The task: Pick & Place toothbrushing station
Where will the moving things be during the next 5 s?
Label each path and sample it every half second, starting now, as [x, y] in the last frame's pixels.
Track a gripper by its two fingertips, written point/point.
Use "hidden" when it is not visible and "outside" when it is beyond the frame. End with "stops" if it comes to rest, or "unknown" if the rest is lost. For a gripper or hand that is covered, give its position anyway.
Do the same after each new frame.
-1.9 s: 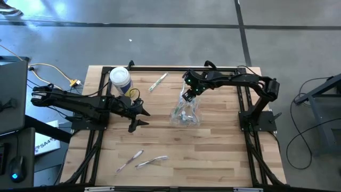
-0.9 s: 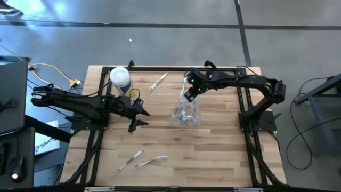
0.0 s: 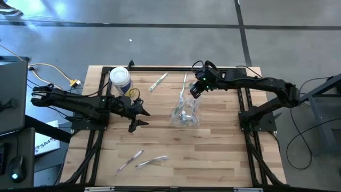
small toothpaste tube with teal end: [197, 87] [202, 81] [195, 101] [188, 122] [183, 135] hidden hidden hidden hidden hidden hidden
robot's right gripper: [194, 85]/[196, 83] [201, 82]/[203, 79] [193, 100]/[194, 97] [189, 124]/[189, 120] [182, 135]/[183, 131] [185, 122]/[187, 119] [189, 118]/[191, 116] [192, 116]/[194, 114] [190, 119]/[192, 117] [187, 121]/[192, 115] [184, 126]/[189, 119]

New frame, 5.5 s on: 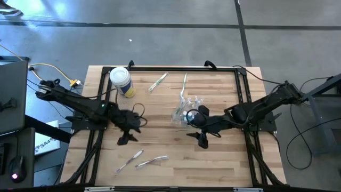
wrapped white toothbrush: [152, 161] [152, 161] [152, 161] [151, 160] [151, 159] [151, 159] [151, 159] [154, 158] [158, 142] [160, 129] [166, 127]
robot's left gripper: [141, 133]/[138, 141] [133, 148]/[132, 156] [145, 153]/[143, 162] [152, 159]/[150, 168] [152, 152]/[152, 161] [150, 152]/[151, 161] [149, 155]/[149, 156] [153, 154]/[153, 155] [152, 138]/[152, 138] [158, 128]/[158, 128] [166, 128]/[166, 128]
robot's right gripper: [187, 134]/[188, 125] [187, 134]/[187, 124] [185, 135]/[185, 126] [188, 145]/[186, 135] [193, 157]/[190, 147] [194, 159]/[190, 148] [194, 159]/[191, 149] [194, 158]/[190, 148] [192, 156]/[189, 145] [185, 147]/[183, 135] [179, 129]/[180, 117]

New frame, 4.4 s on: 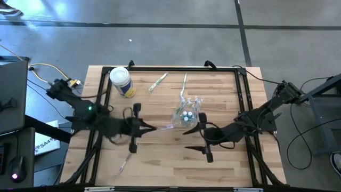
wrapped white toothbrush: [159, 129] [165, 128] [170, 123] [172, 121] [173, 119] [174, 117] [184, 114] [201, 109] [206, 108] [201, 109] [197, 109]
robot's left gripper: [157, 129]/[157, 129] [165, 129]/[165, 129] [170, 123]/[170, 123] [172, 122]/[172, 122] [173, 120]/[173, 120] [174, 117]/[174, 117] [175, 113]/[174, 121] [174, 111]/[173, 122] [172, 111]/[171, 122] [168, 107]/[167, 118] [164, 105]/[165, 116]
robot's right gripper: [186, 147]/[184, 135] [180, 133]/[181, 120] [176, 124]/[177, 112] [175, 123]/[175, 111] [175, 120]/[174, 116] [174, 116]/[174, 116] [177, 115]/[177, 114] [199, 107]/[199, 107] [205, 108]/[205, 108] [199, 106]/[199, 106] [195, 110]/[195, 110]

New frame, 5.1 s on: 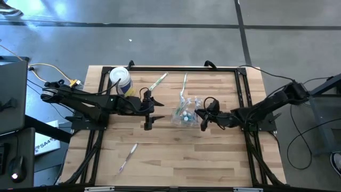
wrapped purple and white toothbrush: [128, 158] [128, 158] [128, 158] [128, 158] [128, 158] [128, 158] hidden hidden hidden [150, 164] [161, 159]
robot's left gripper: [164, 105]/[165, 116] [162, 107]/[162, 117] [158, 108]/[159, 118] [143, 129]/[142, 138] [127, 147]/[129, 156] [121, 155]/[127, 162] [122, 156]/[128, 163] [119, 159]/[124, 166] [119, 165]/[119, 166] [131, 167]/[131, 167] [161, 161]/[161, 161]
robot's right gripper: [195, 110]/[195, 110] [193, 112]/[195, 110] [194, 114]/[196, 109] [198, 119]/[199, 113] [198, 121]/[199, 114] [198, 121]/[199, 115] [198, 123]/[199, 117] [198, 123]/[199, 117] [198, 123]/[199, 117] [203, 141]/[201, 133] [202, 155]/[201, 149]

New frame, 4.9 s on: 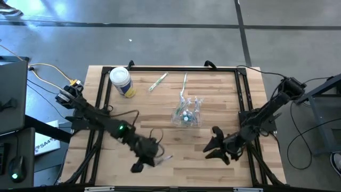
wrapped purple and white toothbrush: [159, 162] [170, 149] [179, 138] [179, 137] [179, 138] [179, 138] [179, 132] [179, 127] [180, 123] [178, 119] [178, 119]
robot's left gripper: [154, 166]/[154, 166] [174, 148]/[174, 148] [175, 148]/[175, 148] [175, 148]/[175, 148] [175, 147]/[175, 147] [176, 144]/[176, 148] [171, 131]/[171, 138] [169, 111]/[170, 119] [176, 116]/[175, 125] [182, 116]/[181, 126] [183, 116]/[182, 125]
robot's right gripper: [206, 158]/[204, 152] [191, 144]/[192, 142] [182, 142]/[182, 141] [178, 138]/[177, 138] [178, 135]/[178, 134] [179, 137]/[179, 137] [187, 130]/[188, 129] [184, 127]/[184, 126] [180, 125]/[180, 123] [179, 121]/[179, 120] [179, 121]/[179, 120]

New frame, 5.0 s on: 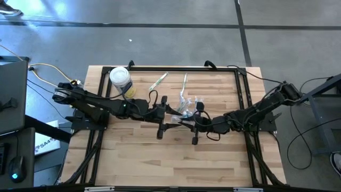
wrapped purple and white toothbrush: [178, 119] [178, 118] [178, 118] [178, 115] [178, 105] [181, 106] [182, 108] stops
robot's left gripper: [183, 116]/[182, 125] [184, 115]/[184, 122] [184, 118]/[184, 119] [181, 116]/[181, 117] [179, 103]/[179, 104] [182, 106]/[182, 107] [182, 109]/[182, 110] [180, 109]/[181, 113] [176, 109]/[177, 115] [160, 89]/[163, 96] [157, 75]/[161, 80]
robot's right gripper: [179, 121]/[179, 120] [179, 121]/[179, 119] [179, 122]/[179, 118] [188, 123]/[192, 113] [195, 128]/[198, 117] [195, 128]/[198, 117] stops

